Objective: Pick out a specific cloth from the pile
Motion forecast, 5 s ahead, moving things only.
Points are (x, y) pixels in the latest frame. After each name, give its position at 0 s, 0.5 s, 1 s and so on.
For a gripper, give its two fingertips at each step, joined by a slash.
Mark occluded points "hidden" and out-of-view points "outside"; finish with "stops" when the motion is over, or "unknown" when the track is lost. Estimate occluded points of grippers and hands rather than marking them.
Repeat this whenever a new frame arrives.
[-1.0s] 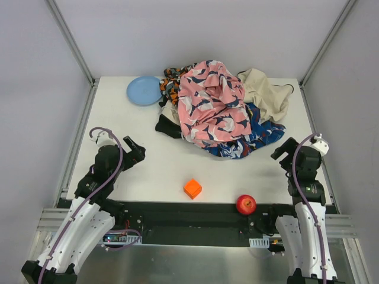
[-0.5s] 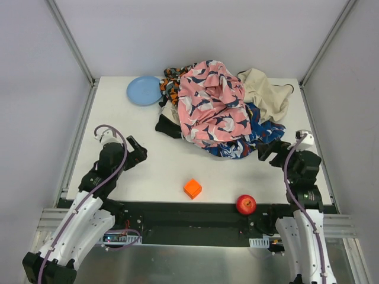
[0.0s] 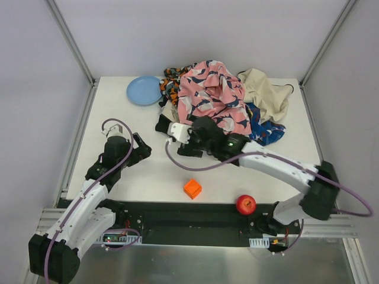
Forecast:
black cloth: (181, 120) (181, 120) (181, 120) (183, 121) (181, 121) (160, 122) (122, 124) (104, 122) (114, 136) (119, 147) (119, 149)
pink patterned cloth: (212, 104) (212, 101) (214, 95) (216, 87) (219, 87) (230, 85) (244, 82) (244, 82) stops
blue patterned cloth: (244, 133) (244, 133) (243, 132) (236, 129) (237, 129) (247, 128) (261, 126) stops
cream cloth with black trim: (240, 99) (240, 99) (239, 99) (238, 99) (238, 99) (241, 101) (246, 105) stops
orange camouflage cloth: (181, 85) (181, 85) (181, 85) (180, 82) (180, 82) (184, 84) (192, 89) stops
left gripper: (135, 134)/(150, 149) (134, 132)/(150, 148) (141, 124)/(156, 141) (151, 110)/(162, 125) (153, 116)/(158, 122) (133, 106)/(136, 109) (98, 89)/(101, 92) (85, 89)/(88, 92) (98, 113)/(101, 117) (103, 130)/(106, 133) (108, 135)/(114, 131)
right gripper: (178, 152)/(189, 118) (182, 149)/(180, 124) (180, 131)/(184, 121) (201, 110)/(205, 106) (210, 107)/(215, 105) (226, 105)/(231, 104) (241, 105)/(246, 104) (242, 104)/(249, 103) (249, 111)/(263, 113) (260, 152)/(271, 158) (260, 157)/(271, 163)

